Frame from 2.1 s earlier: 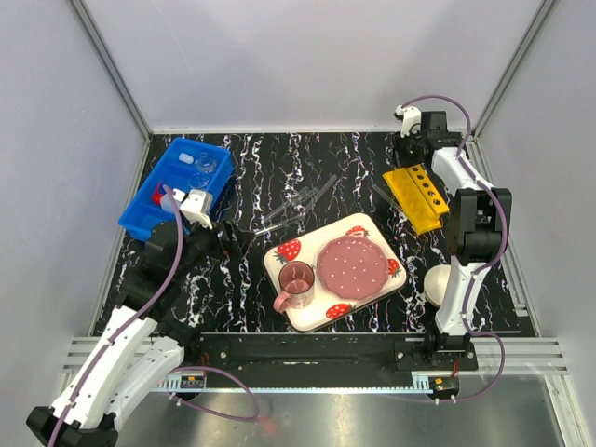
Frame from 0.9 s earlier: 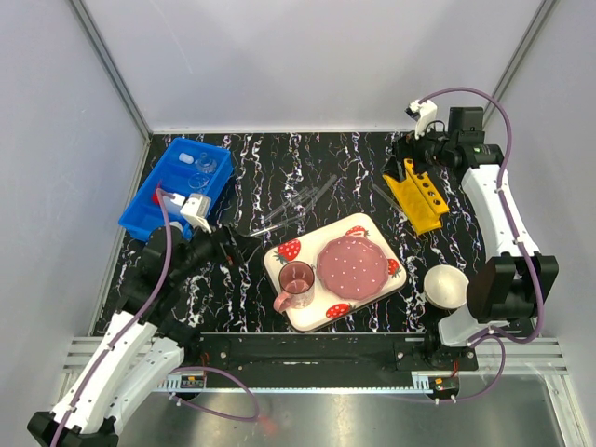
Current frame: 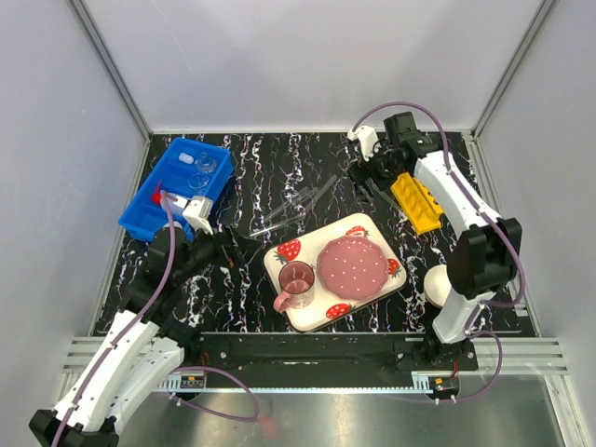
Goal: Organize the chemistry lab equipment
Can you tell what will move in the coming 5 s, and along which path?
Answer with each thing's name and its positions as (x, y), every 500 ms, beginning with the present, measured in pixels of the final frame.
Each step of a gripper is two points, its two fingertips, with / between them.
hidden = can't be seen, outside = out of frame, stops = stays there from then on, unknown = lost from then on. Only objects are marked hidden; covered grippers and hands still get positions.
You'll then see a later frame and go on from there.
clear glass test tube: (388, 198) (388, 198) (388, 198) (387, 199) (381, 200) (372, 195) (361, 183) (357, 176) (356, 178) (353, 187) (350, 197)
robot's left gripper: (237, 237)/(261, 241) (235, 240)/(259, 243) (232, 243)/(258, 246) (233, 243)/(258, 246) (241, 236)/(263, 239) (273, 227)/(287, 228) (319, 204)/(335, 206) (348, 202)/(362, 202) (359, 201)/(364, 200) (354, 208)/(356, 208) (343, 228)/(344, 229)
robot's right gripper: (357, 200)/(375, 181) (364, 203)/(381, 184) (374, 198)/(385, 187) (382, 200)/(389, 194) (376, 202)/(378, 201) (365, 180)/(368, 178) (352, 162)/(354, 162) (352, 173)/(353, 174) (354, 172)/(355, 173) (352, 180)/(358, 181) (342, 201)/(348, 198)

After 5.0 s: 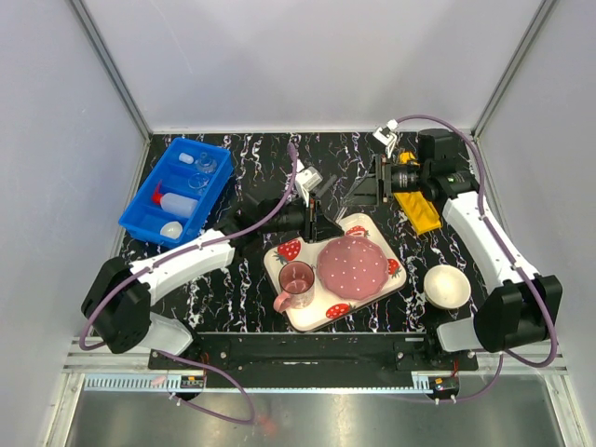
clear glass test tube: (350, 197) (348, 200) (360, 195) (392, 176) (407, 160) (410, 153) (412, 149) (410, 148) (409, 150) (408, 156) (404, 166)
robot's left gripper: (342, 230)/(344, 231) (340, 233)/(341, 234) (308, 214)/(325, 230) (237, 217)/(262, 224) (227, 239)/(254, 243) stops
robot's right gripper: (341, 202)/(347, 200) (341, 199)/(342, 199) (355, 189)/(356, 189) (399, 163)/(403, 162) (411, 160)/(415, 159) (413, 145)/(417, 144) (411, 146)/(415, 145) (410, 144)/(414, 143) (409, 145)/(413, 144) (408, 151)/(412, 150) (404, 163)/(409, 162)

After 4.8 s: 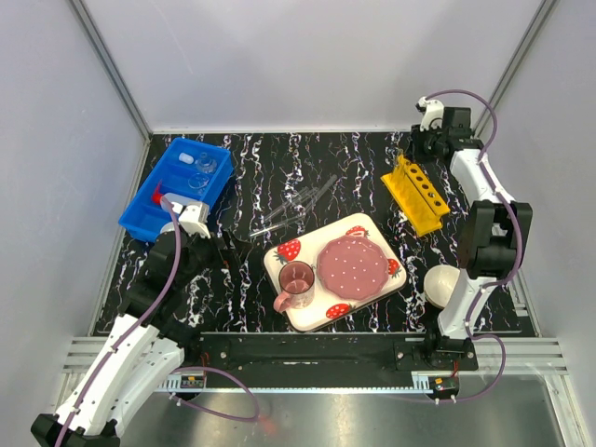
clear glass test tube: (286, 205) (286, 205) (286, 205) (286, 205) (286, 205) (286, 205) (285, 200) (283, 196) (288, 191) (319, 213) (331, 202)
robot's left gripper: (223, 241)/(251, 243) (226, 243)/(253, 245) (233, 224)/(262, 231) (254, 205)/(275, 215) (269, 201)/(283, 208) (274, 210)/(284, 215) (275, 209)/(278, 211) (272, 205)/(275, 207) (277, 189)/(280, 190) (318, 230)/(320, 230) (330, 237)/(332, 236)
robot's right gripper: (406, 156)/(410, 155) (399, 171)/(409, 169) (404, 169)/(430, 160) (387, 207)/(406, 194) (379, 221)/(393, 209) (379, 221)/(393, 210) (380, 221)/(395, 210) (380, 223)/(394, 210) (379, 221)/(386, 197) (357, 236)/(342, 201) (356, 248)/(334, 222)

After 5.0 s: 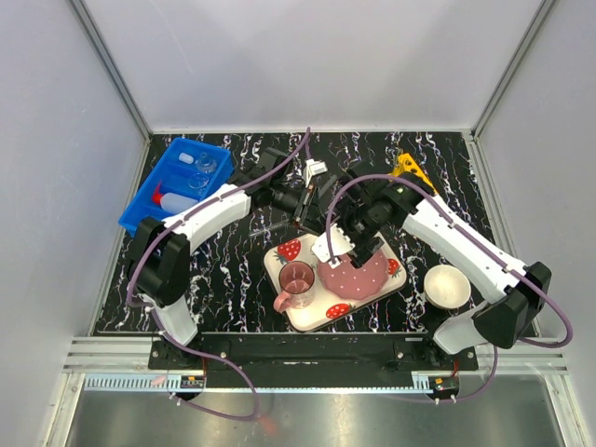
clear glass test tube: (332, 201) (335, 202) (338, 196) (350, 204) (370, 189) (375, 185) (377, 184) (376, 195) (369, 202) (369, 200) (377, 194)
robot's left gripper: (331, 237)/(332, 237) (332, 241)/(334, 241) (313, 222)/(318, 219) (264, 210)/(279, 217) (313, 212)/(331, 222) (356, 214)/(383, 221) (367, 211)/(379, 215) (366, 221)/(371, 223) (356, 230)/(360, 234) (355, 230)/(359, 234) (324, 214)/(348, 228)
robot's right gripper: (356, 248)/(334, 222) (344, 238)/(336, 230) (341, 239)/(338, 234) (345, 218)/(347, 212) (359, 191)/(360, 192) (363, 190)/(364, 191) (363, 190)/(365, 191) (363, 194)/(367, 195) (363, 200)/(368, 199) (366, 200)/(368, 199) (376, 186)/(378, 185)

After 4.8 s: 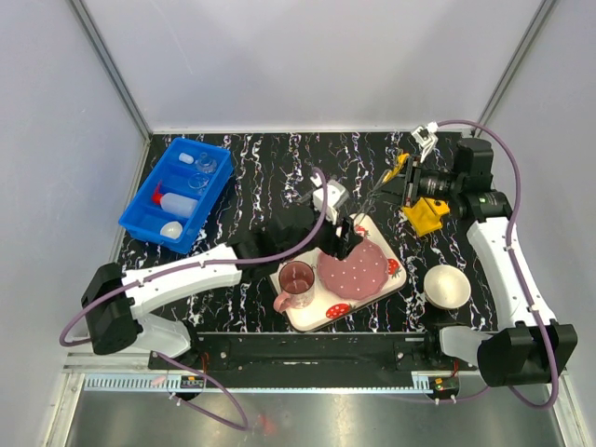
clear glass test tube: (371, 198) (391, 185) (410, 173) (411, 170) (412, 170) (407, 177) stops
robot's left gripper: (343, 223)/(361, 236) (255, 210)/(282, 213) (226, 241)/(253, 238) (226, 245)/(254, 241) (226, 245)/(254, 241) (227, 245)/(255, 243) (240, 235)/(269, 238) (270, 206)/(297, 217) (309, 197)/(324, 202) stops
robot's right gripper: (369, 194)/(371, 193) (395, 169)/(398, 168) (410, 162)/(414, 161) (415, 155)/(420, 154) (413, 157)/(418, 156) (410, 166)/(414, 165) (404, 172)/(417, 166) (408, 179)/(432, 166) (400, 208)/(418, 198) (406, 205)/(423, 198) (432, 197)/(451, 197)

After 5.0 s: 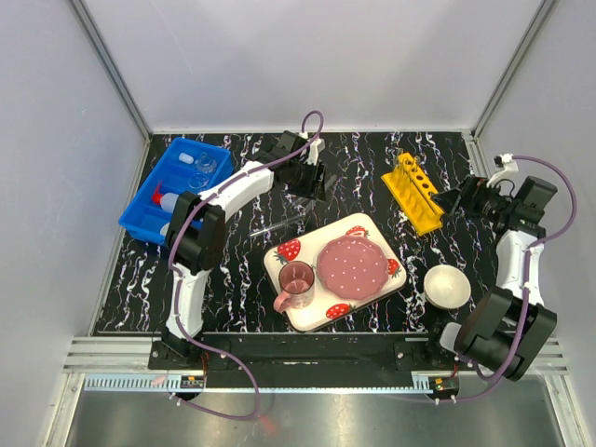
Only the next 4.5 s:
clear glass test tube: (319, 195) (319, 195) (319, 195) (319, 195) (319, 195) (319, 195) (327, 197) (333, 193) (337, 173) (336, 182)
robot's left gripper: (311, 197)/(324, 199) (308, 197)/(321, 200) (310, 201)/(320, 203) (313, 202)/(322, 205) (310, 203)/(318, 206) (310, 208)/(317, 211) (319, 211)/(322, 212) (323, 208)/(327, 209) (327, 190)/(330, 191) (322, 204)/(325, 206)
robot's right gripper: (433, 196)/(452, 197) (435, 196)/(454, 198) (435, 196)/(454, 198) (434, 196)/(454, 199) (434, 196)/(454, 199) (434, 196)/(454, 199) (435, 196)/(455, 199) (433, 197)/(451, 198) (427, 202)/(442, 200) (387, 192)/(400, 180)

